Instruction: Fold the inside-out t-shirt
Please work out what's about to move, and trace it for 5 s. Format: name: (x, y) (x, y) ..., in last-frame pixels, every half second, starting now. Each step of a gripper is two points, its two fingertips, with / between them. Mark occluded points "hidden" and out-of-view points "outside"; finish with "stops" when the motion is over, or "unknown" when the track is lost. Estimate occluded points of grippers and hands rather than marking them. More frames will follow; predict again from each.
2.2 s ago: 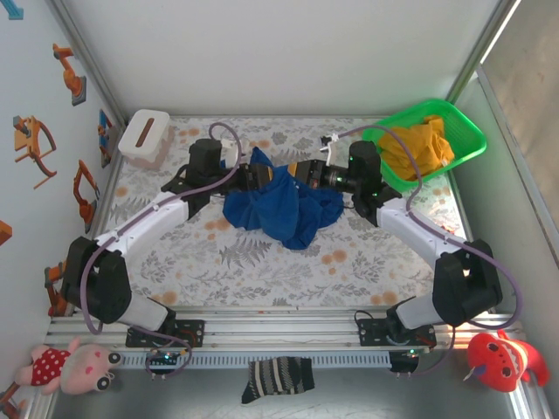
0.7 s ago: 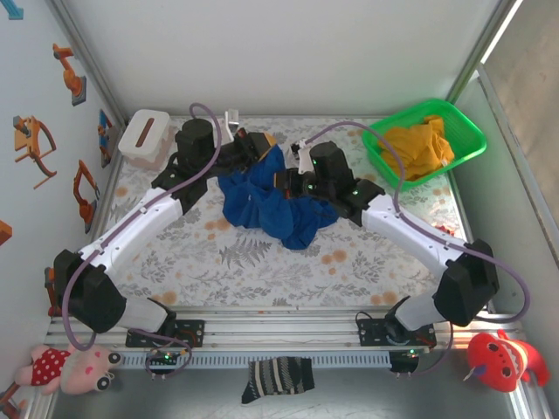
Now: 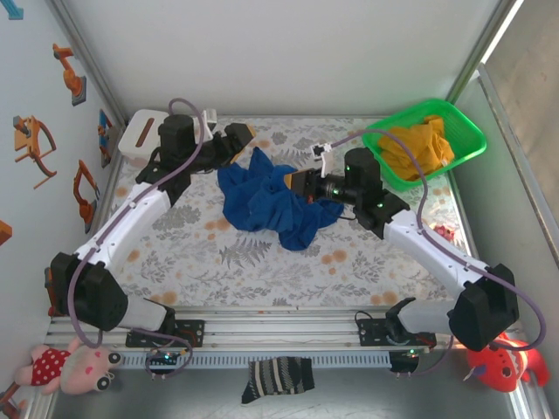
blue t-shirt: (278, 200) (279, 200) (280, 201) (280, 201) (281, 201) (283, 202) (286, 204) (290, 205) (292, 206) (293, 206) (293, 196)
robot's left gripper: (244, 146)/(254, 135) (254, 179)/(269, 170) (274, 177)/(274, 177) (275, 170)/(275, 170) (278, 172)/(278, 172) (272, 166)/(281, 164) (220, 208)/(239, 198) (222, 206)/(239, 199) (231, 209)/(247, 201) (236, 205)/(251, 199) (240, 169)/(240, 169)
robot's right gripper: (285, 178)/(285, 178) (285, 179)/(285, 179) (307, 196)/(307, 196) (314, 209)/(326, 210) (283, 189)/(299, 186) (281, 185)/(281, 185) (330, 198)/(330, 198) (352, 208)/(352, 208) (356, 209)/(356, 209) (356, 209)/(356, 209) (358, 178)/(358, 178)

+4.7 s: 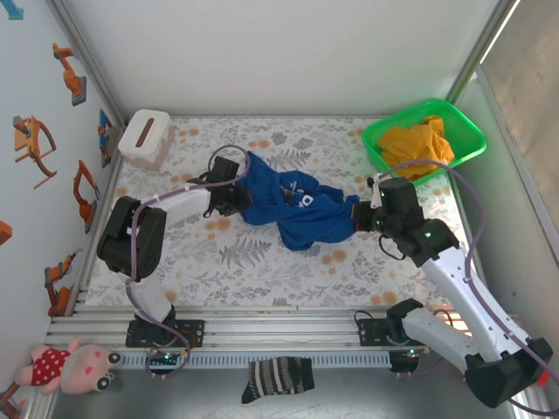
blue t-shirt: (293, 206) (292, 177) (286, 155) (280, 168) (280, 172) (284, 156) (278, 170) (274, 183) (274, 192) stops
robot's left gripper: (243, 205)/(248, 203) (218, 130)/(218, 130) (193, 105)/(193, 105) (172, 94)/(172, 94) (195, 123)/(195, 123) (175, 105)/(175, 105) (172, 103)/(172, 103) (206, 120)/(207, 120) (183, 122)/(200, 111) (178, 222)/(197, 215) (181, 228)/(199, 227)
robot's right gripper: (356, 209)/(356, 209) (370, 132)/(371, 132) (388, 109)/(389, 109) (408, 97)/(408, 97) (367, 121)/(367, 121) (392, 106)/(392, 106) (398, 95)/(398, 95) (346, 97)/(347, 97) (346, 119)/(360, 125) (336, 224)/(353, 229) (336, 235)/(353, 242)

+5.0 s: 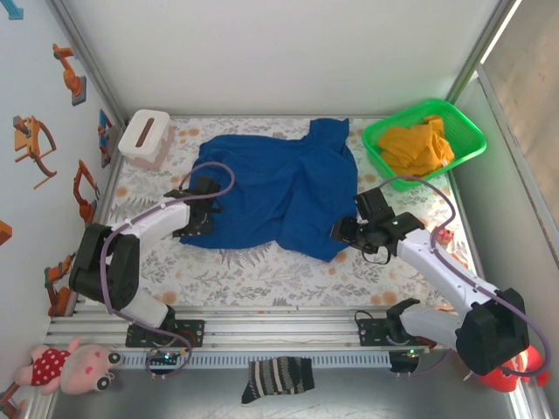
robot's left gripper: (181, 228)/(199, 227) (192, 223)/(192, 223) (185, 214)/(204, 212) (193, 222)/(198, 222) (190, 200)/(190, 200) (176, 161)/(176, 161) (200, 172)/(200, 172) (196, 175)/(209, 167) (196, 199)/(212, 193) (205, 198)/(206, 198) (203, 166)/(203, 166)
robot's right gripper: (336, 235)/(353, 242) (336, 242)/(352, 249) (333, 244)/(349, 251) (329, 243)/(346, 251) (330, 241)/(330, 241) (362, 187)/(362, 187) (355, 206)/(355, 206) (336, 163)/(346, 168) (343, 208)/(352, 214) (343, 213)/(353, 218) (346, 199)/(357, 204)

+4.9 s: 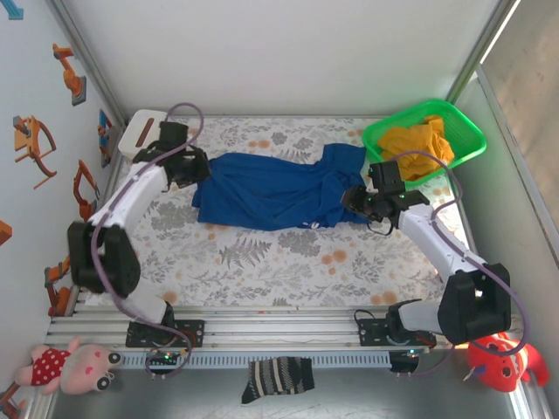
blue t-shirt: (280, 189) (280, 189) (280, 189) (281, 182) (282, 173) (270, 147) (266, 165) (274, 155) (279, 197) (286, 221) (287, 224)
robot's left gripper: (206, 173)/(206, 173) (202, 176)/(202, 176) (200, 175)/(200, 175) (186, 163)/(186, 163) (171, 133)/(171, 133) (154, 85)/(154, 85) (162, 107)/(162, 107) (133, 76)/(133, 76) (170, 126)/(171, 125) (180, 141)/(187, 131) (216, 237)/(229, 233)
robot's right gripper: (346, 201)/(356, 206) (346, 202)/(358, 208) (334, 212)/(345, 217) (341, 192)/(342, 192) (368, 159)/(368, 159) (397, 116)/(397, 116) (382, 146)/(382, 146) (418, 98)/(418, 98) (368, 112)/(368, 112) (348, 122)/(364, 129) (343, 201)/(359, 207)

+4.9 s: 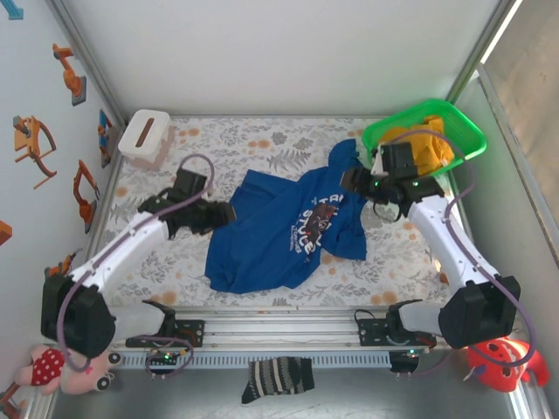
blue t-shirt: (287, 224) (287, 224) (287, 224) (287, 224) (288, 222) (287, 219) (286, 194) (284, 175) (281, 177) (276, 191) (272, 204)
robot's left gripper: (218, 222)/(230, 217) (218, 262)/(230, 260) (220, 271)/(231, 270) (224, 264)/(224, 264) (214, 241)/(214, 241) (204, 238)/(204, 238) (170, 187)/(170, 187) (141, 116)/(141, 116) (149, 110)/(149, 110) (182, 161)/(188, 152) (181, 185)/(193, 176)
robot's right gripper: (345, 181)/(360, 188) (347, 239)/(365, 247) (346, 241)/(364, 249) (346, 241)/(362, 250) (344, 240)/(360, 249) (346, 243)/(356, 248) (369, 173)/(369, 173) (424, 103)/(424, 104) (396, 127)/(396, 127) (341, 154)/(354, 162) (348, 204)/(362, 211)

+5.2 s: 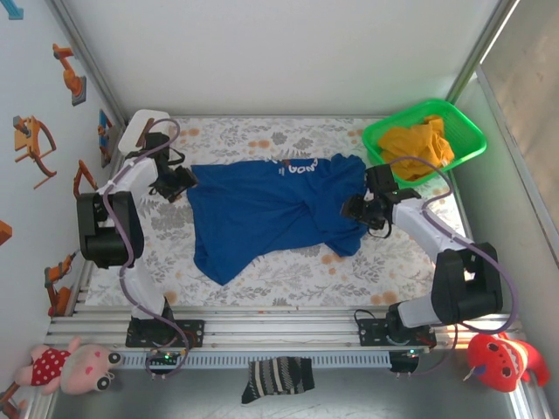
blue t-shirt: (271, 209) (271, 209) (271, 209) (274, 198) (279, 181) (290, 153) (283, 168) (273, 194) (269, 194) (268, 198) (268, 199)
robot's left gripper: (182, 195)/(194, 186) (183, 198)/(194, 191) (186, 197)/(195, 191) (192, 193)/(192, 193) (163, 121)/(163, 121) (133, 87)/(133, 87) (130, 75)/(130, 75) (176, 134)/(176, 134) (178, 130)/(178, 130) (173, 131)/(181, 120) (172, 191)/(182, 178)
robot's right gripper: (346, 213)/(361, 220) (346, 220)/(352, 223) (349, 201)/(349, 201) (350, 190)/(350, 190) (390, 119)/(390, 119) (456, 85)/(456, 85) (444, 66)/(444, 66) (370, 116)/(370, 116) (349, 111)/(349, 111) (343, 103)/(353, 113) (333, 200)/(348, 207)

